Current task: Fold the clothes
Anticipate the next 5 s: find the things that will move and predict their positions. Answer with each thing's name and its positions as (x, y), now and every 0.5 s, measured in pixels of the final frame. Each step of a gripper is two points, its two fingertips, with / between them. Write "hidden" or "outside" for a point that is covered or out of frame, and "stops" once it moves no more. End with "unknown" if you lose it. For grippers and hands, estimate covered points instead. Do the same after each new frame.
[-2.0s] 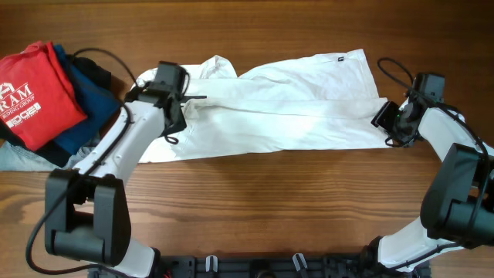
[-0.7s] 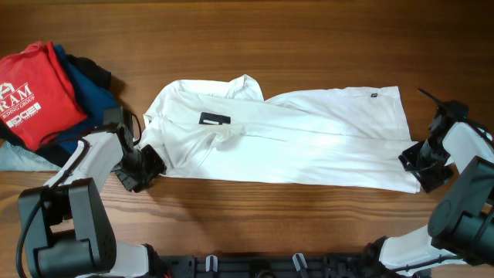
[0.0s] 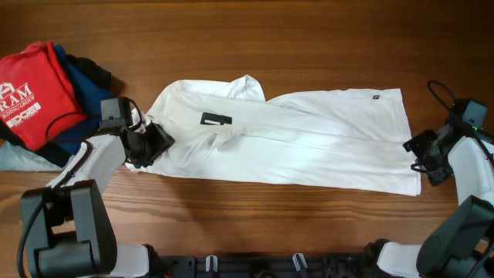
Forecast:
robot's left gripper: (161, 152)/(174, 142) (171, 148)/(173, 147) (157, 148)/(164, 143) (173, 146)/(174, 145) (145, 147)/(145, 147) (152, 73)/(164, 68) (216, 59)/(237, 63) (236, 81)/(248, 84) (221, 69)/(221, 69) stops
robot's right gripper: (411, 152)/(428, 173) (411, 151)/(427, 173) (411, 151)/(427, 173) (410, 151)/(427, 173) (410, 151)/(427, 172) (396, 88)/(422, 103) (388, 91)/(417, 108) (388, 91)/(417, 108) (373, 80)/(400, 91) (377, 78)/(404, 89) (397, 92)/(398, 92)

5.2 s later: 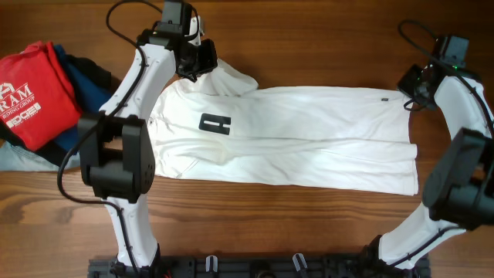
white t-shirt: (278, 134) (274, 145) (276, 154) (278, 154) (279, 155) (279, 155) (278, 156) (278, 156) (276, 157) stops
robot's left gripper: (216, 64)/(216, 64) (185, 91)/(185, 91) (180, 130)/(180, 130) (200, 161)/(200, 161) (192, 132)/(192, 132) (183, 150)/(184, 150) (170, 156)/(178, 152) (169, 156)/(178, 152) stops
robot's right gripper: (411, 90)/(411, 90) (418, 124)/(418, 124) (420, 132)/(420, 132) (422, 135)/(423, 135) (423, 135)/(423, 135) (423, 135)/(423, 135) (418, 133)/(428, 139) (400, 157)/(405, 159) (415, 179)/(422, 182) (390, 155)/(418, 166) (387, 163)/(391, 164)

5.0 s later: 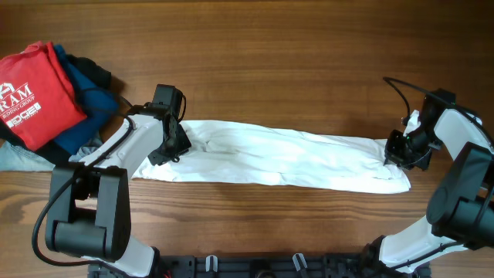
white t-shirt: (273, 156) (297, 145) (286, 146) (276, 146) (267, 146) (259, 146) (259, 146) (259, 146) (254, 145) (225, 140) (216, 138)
robot's left gripper: (166, 158)/(178, 153) (172, 148)/(184, 142) (174, 169)/(187, 163) (170, 164)/(197, 149) (170, 164)/(197, 149) (170, 164)/(197, 149) (170, 164)/(197, 149) (162, 156)/(196, 141) (166, 149)/(200, 146) (191, 149)/(191, 149) (161, 114)/(161, 114)
robot's right gripper: (387, 163)/(391, 164) (430, 133)/(431, 134) (395, 124)/(396, 125) (356, 124)/(357, 124) (295, 130)/(308, 130) (313, 145)/(328, 146) (287, 163)/(290, 163) (298, 134)/(311, 131) (300, 132)/(317, 129) (300, 132)/(318, 130) (350, 120)/(368, 125)

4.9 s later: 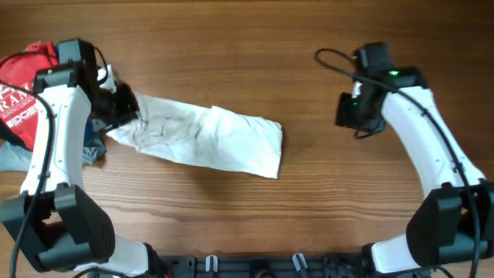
white t-shirt: (202, 137) (228, 139) (234, 141) (237, 145) (239, 151) (242, 157) (243, 163) (110, 68) (40, 68) (33, 82) (34, 82)
robot's left gripper: (137, 118)/(137, 118) (249, 137)/(257, 138) (212, 107)/(228, 106) (202, 121)/(219, 118) (193, 162)/(204, 160) (220, 107)/(249, 108) (262, 140)/(262, 140) (114, 45)/(115, 44) (12, 37)/(13, 36) outside (108, 104)/(149, 93)
robot's right gripper: (340, 121)/(358, 125) (354, 121)/(372, 125) (309, 118)/(324, 117) (254, 164)/(268, 161) (294, 136)/(311, 135) (311, 119)/(334, 120) (312, 122)/(334, 122) (315, 121)/(338, 122) (315, 121)/(339, 122) (315, 120)/(339, 122) (359, 88)/(401, 100)

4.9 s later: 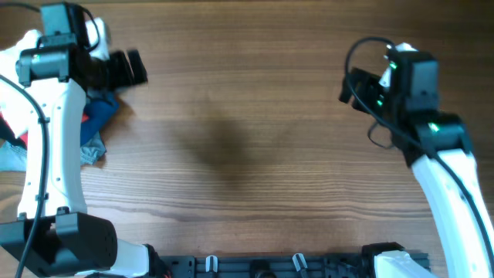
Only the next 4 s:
robot's left gripper: (102, 79)/(142, 67) (99, 147)/(148, 142) (101, 175)/(150, 170) (102, 175)/(151, 171) (102, 175)/(151, 171) (97, 180)/(147, 175) (108, 153)/(152, 148) (119, 150)/(159, 146) (119, 150)/(159, 146)
robot's right gripper: (347, 78)/(386, 91) (389, 138)/(428, 158) (392, 143)/(432, 164) (356, 138)/(397, 137) (344, 144)/(384, 140) stops

